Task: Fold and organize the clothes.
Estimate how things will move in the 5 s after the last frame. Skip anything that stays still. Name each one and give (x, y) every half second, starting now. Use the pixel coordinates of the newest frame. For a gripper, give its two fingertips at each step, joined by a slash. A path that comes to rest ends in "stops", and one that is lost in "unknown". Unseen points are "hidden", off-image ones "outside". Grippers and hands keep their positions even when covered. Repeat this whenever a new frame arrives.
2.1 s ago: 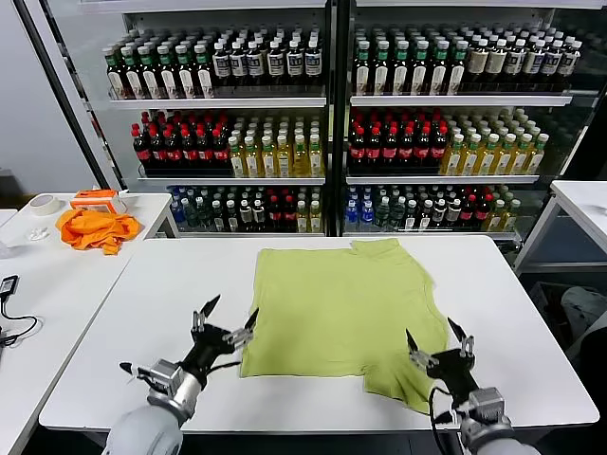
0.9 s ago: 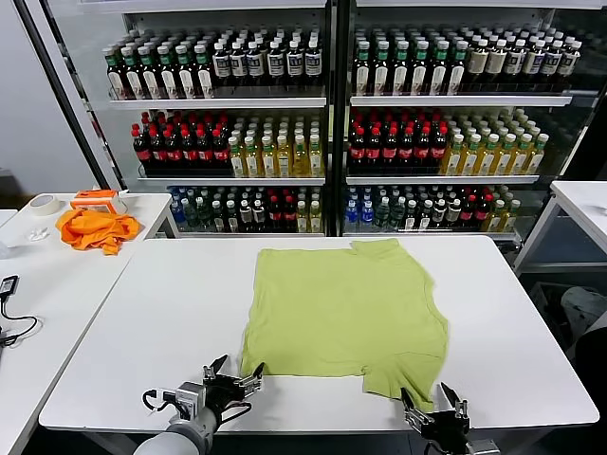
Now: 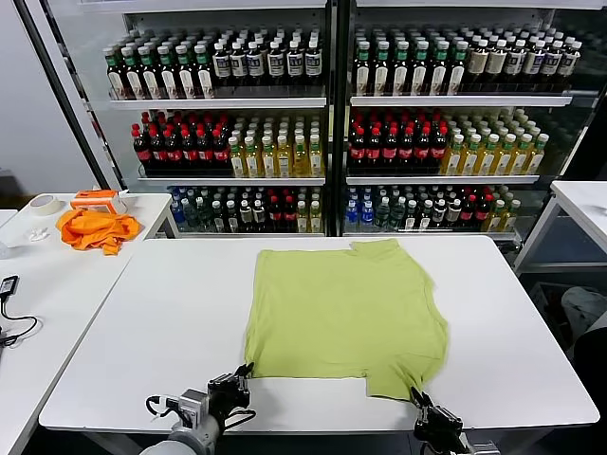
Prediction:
green T-shirt: (347, 318) (341, 331) (334, 328) (334, 318) (334, 314) (332, 312) (331, 312) (331, 312) (331, 312) (325, 321) (316, 343)
robot's left gripper: (250, 364)/(252, 364) (230, 369)/(232, 369) (226, 348)/(228, 348) (240, 318)/(242, 319) (246, 314)/(248, 314) (239, 310)/(245, 311) (223, 306)/(247, 310) (225, 325)/(256, 330) (236, 333)/(247, 336) (230, 345)/(231, 345) (217, 374)/(220, 375)
robot's right gripper: (414, 392)/(411, 392) (413, 403)/(410, 403) (405, 364)/(402, 365) (404, 343)/(402, 343) (401, 338)/(399, 338) (405, 338)/(394, 339) (431, 345)/(399, 348) (431, 362)/(401, 363) (421, 363)/(413, 363) (417, 373)/(415, 373) (412, 397)/(409, 398)

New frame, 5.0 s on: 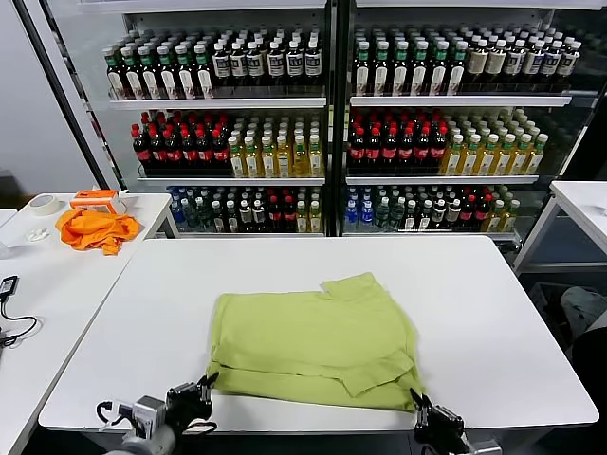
green T-shirt: (315, 344) (314, 346) (314, 348) (313, 350) (311, 350) (308, 348) (305, 349) (305, 351) (303, 360) stops
robot's left gripper: (217, 375)/(220, 376) (197, 348)/(221, 355) (200, 308)/(235, 316) (205, 294)/(237, 300) (209, 293)/(239, 298) (221, 296)/(234, 299) (225, 294)/(227, 294) (222, 296)/(224, 296) (221, 315)/(223, 315) (222, 328)/(224, 328) (215, 334)/(218, 335)
robot's right gripper: (413, 398)/(409, 399) (435, 360)/(408, 365) (417, 301)/(380, 304) (394, 278)/(362, 280) (382, 279)/(352, 280) (368, 282)/(355, 282) (363, 275)/(361, 275) (374, 286)/(372, 287) (380, 309)/(377, 310) (382, 322)/(379, 322) (380, 332)/(377, 332)

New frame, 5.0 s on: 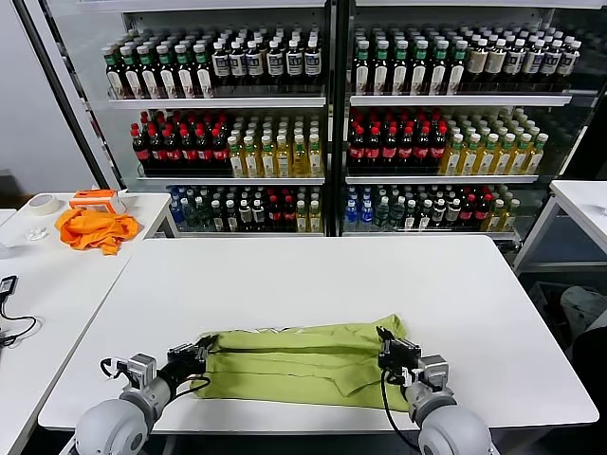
green T-shirt: (303, 365) (303, 365) (303, 365) (304, 365) (295, 364) (244, 358) (223, 355) (241, 356) (248, 356) stops
robot's left gripper: (215, 334)/(218, 335) (204, 328)/(226, 333) (197, 340)/(233, 340) (205, 350)/(226, 348) (215, 350)/(218, 350) (137, 327)/(140, 327) (153, 310)/(156, 310) (232, 317)/(235, 318) (269, 319)/(271, 320) (270, 313)/(289, 314) (197, 324)/(234, 326)
robot's right gripper: (380, 332)/(377, 332) (394, 338)/(377, 341) (410, 345)/(371, 350) (410, 351)/(371, 356) (408, 349)/(368, 353) (408, 341)/(369, 345) stops

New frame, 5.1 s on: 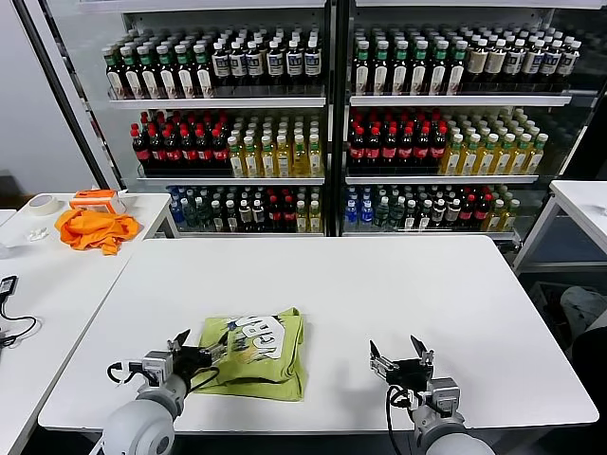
green T-shirt: (249, 356) (249, 356) (237, 351) (197, 342) (217, 343) (238, 344) (255, 345) (256, 345) (257, 345) (264, 343) (292, 337)
robot's left gripper: (193, 329)/(229, 331) (194, 340)/(224, 342) (208, 341)/(215, 342) (129, 310)/(132, 310) (133, 294)/(136, 295) (246, 312)/(249, 313) (269, 289)/(287, 290) (202, 274)/(241, 279) (195, 278)/(235, 283) stops
robot's right gripper: (410, 340)/(371, 344) (409, 341)/(370, 345) (408, 340)/(369, 344) (406, 337)/(367, 342) (410, 338)/(371, 343) (411, 337)/(372, 342) (405, 329)/(366, 334) (356, 331)/(320, 335) (319, 352)/(287, 354) (302, 354)/(289, 354) (334, 317)/(332, 317)

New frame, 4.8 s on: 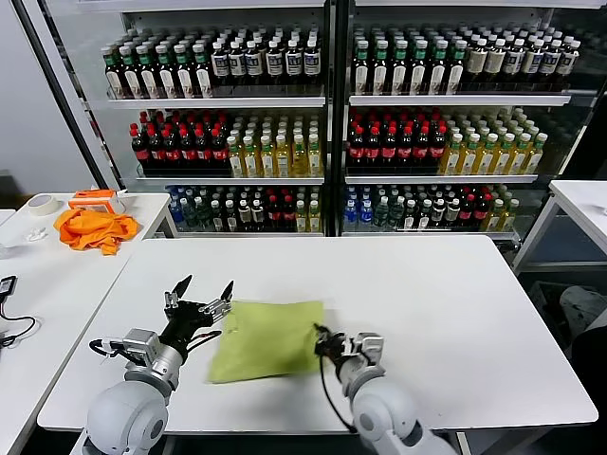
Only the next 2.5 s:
green T-shirt: (270, 340) (306, 336) stops
robot's right gripper: (314, 331)/(311, 331) (367, 314)/(364, 314) (397, 311)/(383, 312) (426, 280)/(390, 283) (452, 268)/(413, 270) (454, 265)/(414, 268)

